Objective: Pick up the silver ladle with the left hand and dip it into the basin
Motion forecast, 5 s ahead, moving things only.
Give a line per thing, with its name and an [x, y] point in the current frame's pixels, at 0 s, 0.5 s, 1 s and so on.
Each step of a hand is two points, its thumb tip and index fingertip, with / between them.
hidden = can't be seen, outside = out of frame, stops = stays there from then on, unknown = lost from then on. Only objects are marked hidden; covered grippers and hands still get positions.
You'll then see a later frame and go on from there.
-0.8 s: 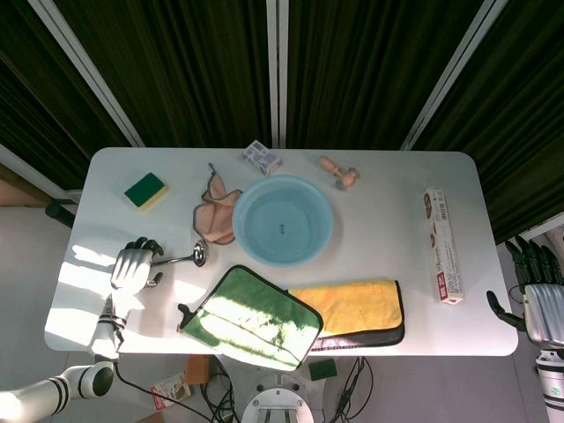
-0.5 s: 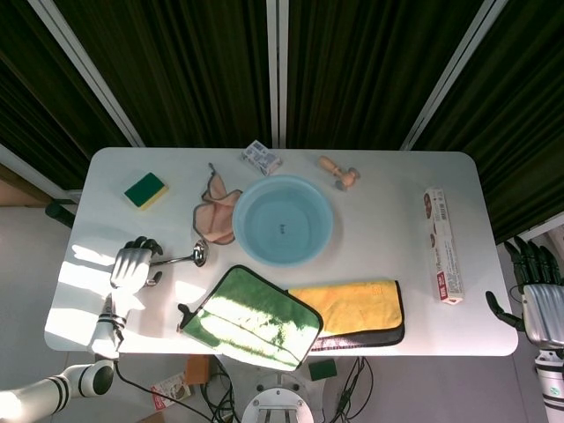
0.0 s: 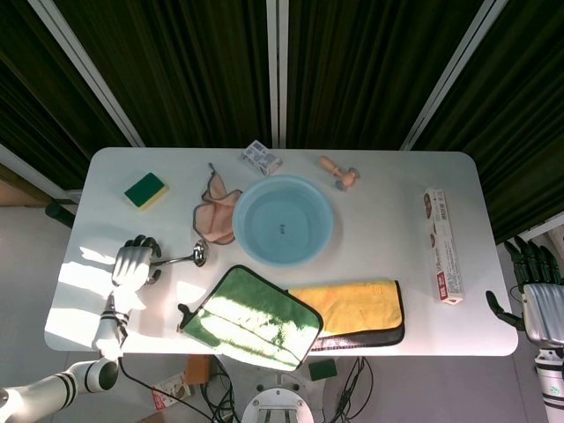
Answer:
silver ladle: [168, 260] [168, 260] [168, 260] [169, 260] [171, 259] [174, 257] [176, 250] [180, 235] [207, 219] [232, 210] [242, 211]
left robot hand: [159, 270]/[159, 256] [161, 267]/[161, 258] [160, 263]/[160, 258] [162, 263]/[162, 258] [164, 261]/[163, 257] [166, 257]/[164, 253] [168, 252]/[165, 248] [172, 237]/[169, 233] [197, 220]/[195, 215] [223, 210]/[224, 205] [234, 211]/[236, 204]
right robot hand: [488, 292]/[506, 241] [489, 291]/[508, 241] [489, 291]/[508, 241] [490, 290]/[509, 241] [491, 290]/[509, 241] [490, 290]/[508, 241] [490, 290]/[508, 241] [491, 290]/[509, 241] [495, 289]/[515, 240] [502, 287]/[522, 238] [504, 286]/[524, 237]

